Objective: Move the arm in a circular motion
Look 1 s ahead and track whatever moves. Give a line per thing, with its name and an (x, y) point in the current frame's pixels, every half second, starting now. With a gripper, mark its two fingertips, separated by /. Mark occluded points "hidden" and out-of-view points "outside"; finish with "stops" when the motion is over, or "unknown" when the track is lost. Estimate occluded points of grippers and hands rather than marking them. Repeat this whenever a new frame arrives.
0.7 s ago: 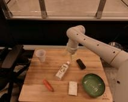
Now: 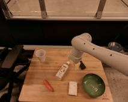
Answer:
robot's right gripper: (75, 71)/(68, 62) (79, 66)/(72, 57) (83, 64)/(76, 54)

